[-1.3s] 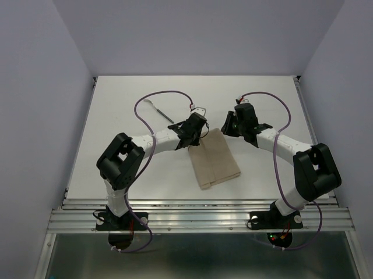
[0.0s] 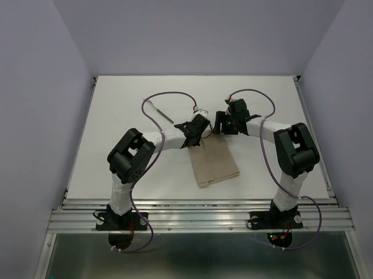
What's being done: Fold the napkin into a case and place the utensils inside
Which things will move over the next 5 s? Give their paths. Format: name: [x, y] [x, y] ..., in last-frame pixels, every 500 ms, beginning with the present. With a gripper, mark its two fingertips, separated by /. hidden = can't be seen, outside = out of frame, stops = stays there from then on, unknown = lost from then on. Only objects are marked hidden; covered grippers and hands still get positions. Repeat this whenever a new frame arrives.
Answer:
robot's right gripper: [212, 132]/[222, 133] [216, 132]/[217, 133] [218, 134]/[218, 134] [211, 134]/[211, 134] [203, 138]/[203, 138] [201, 139]/[201, 139] [202, 140]/[202, 140] [214, 133]/[214, 133] [220, 129]/[228, 132] [217, 135]/[223, 136] [219, 136]/[219, 136]

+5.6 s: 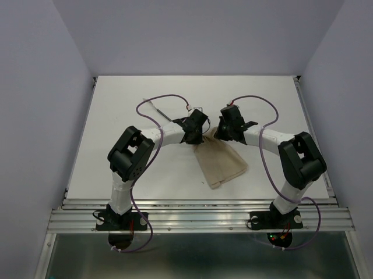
robot's right gripper: [215, 136]/[215, 136] [213, 136]/[213, 137] [230, 133]/[242, 137] [235, 164]/[246, 169] [238, 167]/[238, 167] [241, 164]/[241, 164] [237, 163]/[247, 168] [221, 168]/[230, 169] [211, 174]/[220, 175] [209, 174]/[217, 175] [212, 176]/[213, 176]

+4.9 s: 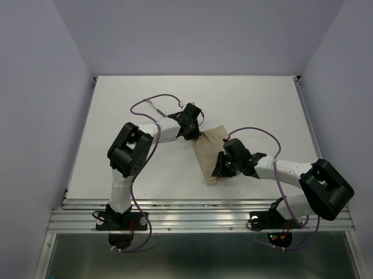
robot's left gripper: [197, 138]/[197, 138] [197, 138]/[197, 138] [197, 137]/[197, 137] [196, 137]/[196, 137] [198, 135]/[199, 135] [206, 150]/[206, 150] [206, 155]/[206, 155] [207, 155]/[207, 155] stops
robot's right gripper: [211, 176]/[213, 176] [215, 172]/[215, 172] [219, 170]/[219, 170] [220, 170]/[220, 170] [219, 170]/[219, 170] [220, 168]/[220, 168] [223, 166]/[223, 166] [222, 165]/[232, 165] [218, 161]/[218, 161] [212, 170]/[212, 170] [218, 175]/[218, 175]

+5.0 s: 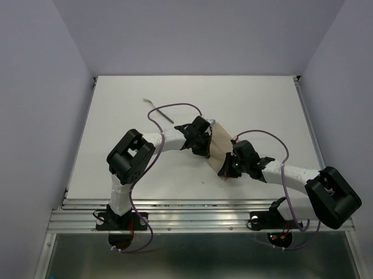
robot's left gripper: [209, 156]/[209, 156] [209, 156]/[209, 156] [209, 155]/[209, 155] [209, 155]/[209, 155] [209, 149]/[209, 149] [199, 137]/[199, 137] [199, 136]/[199, 136] [201, 137]/[201, 137] [200, 138]/[200, 138] [200, 133]/[200, 133] [198, 135]/[201, 135]
robot's right gripper: [218, 175]/[218, 175] [225, 177]/[225, 177] [226, 179]/[226, 179] [224, 170]/[224, 170] [224, 173]/[224, 173] [225, 174]/[225, 174] [225, 174]/[225, 174] [224, 177]/[224, 177] [223, 179]/[223, 179] [222, 139]/[228, 140] [222, 130]/[233, 131]

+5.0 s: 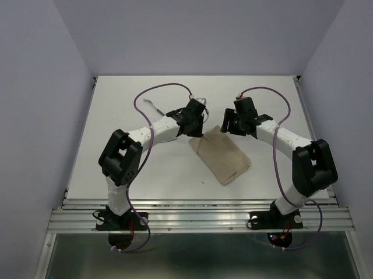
robot's left gripper: [198, 135]/[201, 135] [195, 140]/[201, 141] [194, 142]/[198, 143] [194, 144]/[198, 145] [195, 144]/[198, 145] [197, 144]/[199, 144] [199, 144]/[199, 144] [201, 142]/[201, 142] stops
robot's right gripper: [222, 130]/[233, 131] [217, 133]/[227, 133] [215, 133]/[224, 133] [216, 132]/[223, 133] [215, 132]/[223, 133] [214, 132]/[223, 133] [214, 133]/[221, 134] [215, 132]/[223, 133] [215, 130]/[223, 130] [218, 132]/[218, 132] [220, 132]/[220, 132]

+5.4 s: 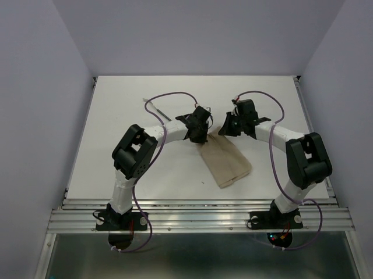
beige cloth napkin: [224, 158] [224, 160] [223, 161] [223, 161] [222, 162] [224, 163] [225, 163] stops
robot's right gripper: [218, 133]/[218, 133] [210, 138]/[210, 138] [208, 144]/[208, 144] [207, 142]/[207, 142] [207, 142]/[207, 142] [208, 144]/[210, 144] [208, 142]/[211, 142] [209, 142]/[209, 142] [209, 145]/[209, 145] stops

